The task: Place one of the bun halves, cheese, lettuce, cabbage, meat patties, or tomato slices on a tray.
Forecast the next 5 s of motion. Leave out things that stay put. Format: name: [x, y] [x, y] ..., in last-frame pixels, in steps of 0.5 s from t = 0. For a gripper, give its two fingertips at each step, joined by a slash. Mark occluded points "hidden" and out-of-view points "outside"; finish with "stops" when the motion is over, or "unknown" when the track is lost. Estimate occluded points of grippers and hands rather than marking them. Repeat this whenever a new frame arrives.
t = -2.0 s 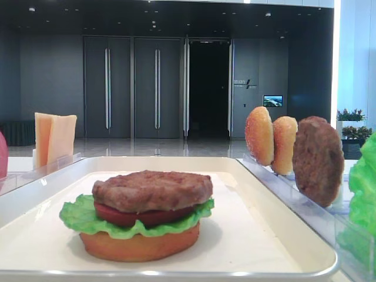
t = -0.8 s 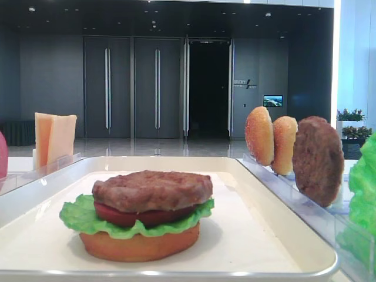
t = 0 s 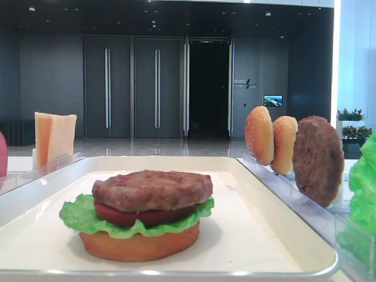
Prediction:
robot's left gripper: outside outside outside outside/[3, 75] [18, 79]/[46, 81] [59, 100]/[85, 102] [61, 113]/[88, 114] [64, 123]/[91, 125] [68, 127]/[95, 128] [65, 131]/[92, 132] [68, 131]/[89, 132]

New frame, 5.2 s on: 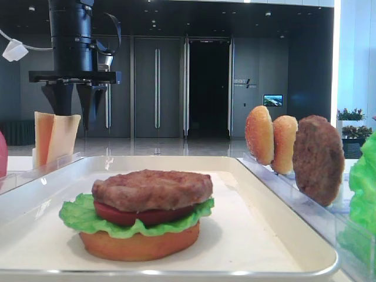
orange cheese slice: [63, 142] [63, 146] [64, 146] [65, 144] [72, 117] [90, 91] [110, 66] [108, 60] [116, 77] [165, 92] [170, 125]
robot's left gripper: [69, 131]/[89, 132] [73, 132]/[87, 133] [79, 132]/[82, 132] [80, 132]/[81, 132] [80, 102]/[81, 102] [83, 58]/[85, 57] [111, 47]/[113, 46] [94, 42]/[96, 41] [103, 66]/[105, 65] [160, 62]/[162, 60] [164, 92]/[166, 90]

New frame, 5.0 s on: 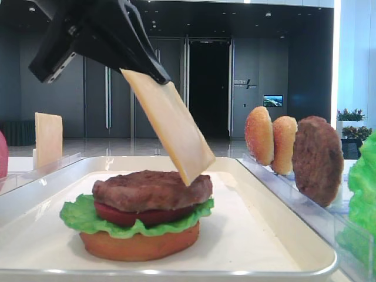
orange cheese slice: [170, 125] [168, 134] [160, 141] [154, 145] [150, 148] [144, 158] [138, 175] stops
robot's left gripper: [164, 91]/[166, 89] [161, 98]/[163, 96] [153, 106]/[155, 104] [146, 112]/[150, 108] [137, 120]/[157, 102] [119, 133]/[152, 106] [79, 154]/[128, 124] [32, 119]/[80, 102] outside/[42, 75] outside outside

